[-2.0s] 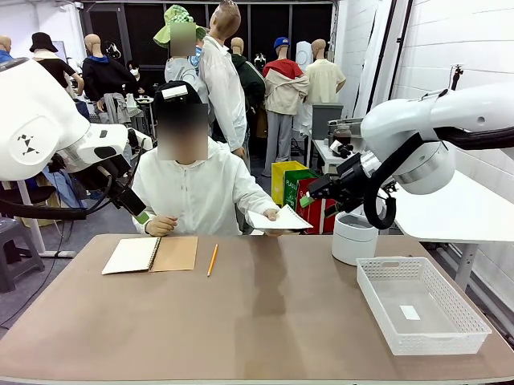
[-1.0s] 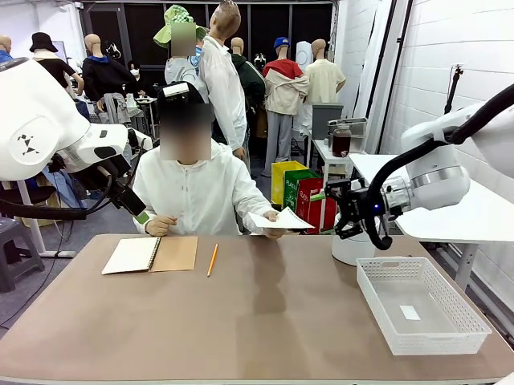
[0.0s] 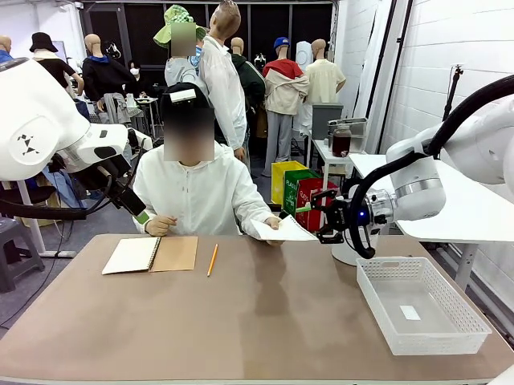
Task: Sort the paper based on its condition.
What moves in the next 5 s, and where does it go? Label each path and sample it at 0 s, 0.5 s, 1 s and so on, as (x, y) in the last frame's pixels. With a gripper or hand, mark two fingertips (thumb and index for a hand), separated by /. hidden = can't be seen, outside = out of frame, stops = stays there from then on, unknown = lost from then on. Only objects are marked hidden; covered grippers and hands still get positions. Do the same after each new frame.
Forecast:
white loose sheet of paper: (284, 230) (284, 231) (286, 231) (296, 235) (343, 245) (382, 257) (394, 269) (401, 292) (402, 296) (403, 299) (405, 305)
orange pencil: (213, 260) (213, 260) (213, 260) (213, 260) (212, 259) (206, 254) (161, 227) (130, 229) (126, 233) (121, 237) (118, 242)
hand on the left: (176, 219)/(175, 224) (176, 219)/(175, 224) (176, 219)/(175, 224) (176, 219)/(176, 224) (177, 219)/(177, 224) (178, 221)/(178, 225) (162, 221)/(163, 229) (135, 224)/(133, 230) (135, 235)/(135, 241) (135, 246)/(137, 252) (135, 252)/(137, 258)
hand on the right: (276, 228)/(282, 238) (277, 229)/(282, 239) (278, 228)/(283, 239) (265, 228)/(269, 241) (210, 246)/(219, 253) (202, 247)/(208, 255) (166, 219)/(167, 225) (163, 232)/(161, 239) (159, 237)/(156, 245) (154, 242)/(151, 252) (152, 247)/(145, 258)
robot's right gripper: (302, 236)/(297, 212) (299, 239)/(296, 226) (297, 235)/(297, 234) (306, 233)/(306, 232) (351, 233)/(350, 232) (392, 252)/(392, 252) (409, 270)/(409, 270) (408, 294)/(408, 294) (414, 298)/(414, 298) (417, 303)/(412, 301) (432, 298)/(409, 292)

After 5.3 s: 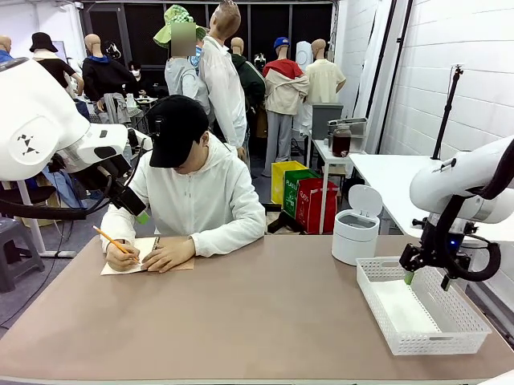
robot's right gripper: (443, 292)/(409, 285) (446, 284)/(410, 279) (446, 285)/(410, 280) (446, 285)/(410, 280) (446, 285)/(410, 280) (420, 250)/(389, 249) (386, 219)/(364, 229) (378, 219)/(357, 230) (371, 213)/(352, 224) (354, 197)/(339, 214) (344, 197)/(331, 212)

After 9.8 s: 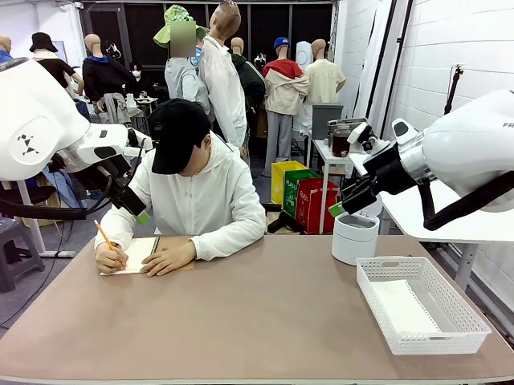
hand on the left: (123, 257)/(122, 263) (122, 257)/(121, 263) (121, 257)/(120, 264) (120, 257)/(119, 264) (119, 256)/(118, 263) (117, 256)/(116, 263) (116, 256)/(115, 263) (116, 257)/(115, 264) stops

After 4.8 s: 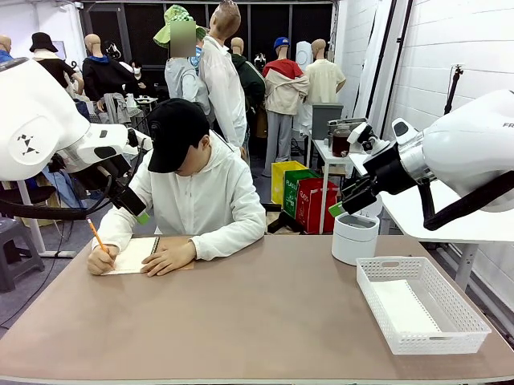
hand on the left: (112, 257)/(112, 264) (112, 257)/(111, 263) (111, 256)/(110, 263) (107, 256)/(105, 263) (107, 256)/(106, 264) (107, 257)/(106, 264) (106, 257)/(105, 264) (106, 257)/(104, 264) (105, 256)/(103, 263) (104, 256)/(102, 263) (101, 255)/(97, 261)

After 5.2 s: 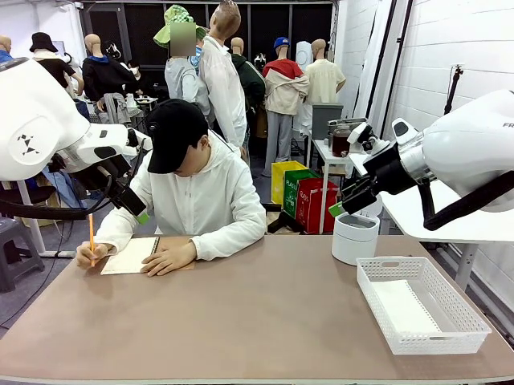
orange pencil: (92, 240) (137, 236) (179, 246) (219, 258) stops
white notebook page: (132, 255) (130, 255) (130, 254) (129, 253) (130, 253) (130, 253) (133, 251) (139, 247) (153, 234) (171, 220) (175, 215)
hand on the left: (97, 254)/(92, 258) (125, 238)/(130, 242) (135, 242)/(140, 250) (141, 250)/(142, 265) (141, 255)/(138, 267) (145, 256)/(137, 264) (142, 254)/(134, 263) (154, 251)/(148, 257) (173, 231)/(171, 237) (189, 210)/(190, 217) (176, 201)/(180, 205)
hand on the right: (153, 252)/(142, 263) (159, 235)/(154, 245) (185, 241)/(186, 246) (217, 252)/(222, 251) (178, 230)/(181, 241) (159, 244)/(152, 261) (160, 244)/(152, 262) (163, 244)/(153, 265) (164, 245)/(153, 264) (164, 244)/(153, 263) (176, 220)/(167, 234)

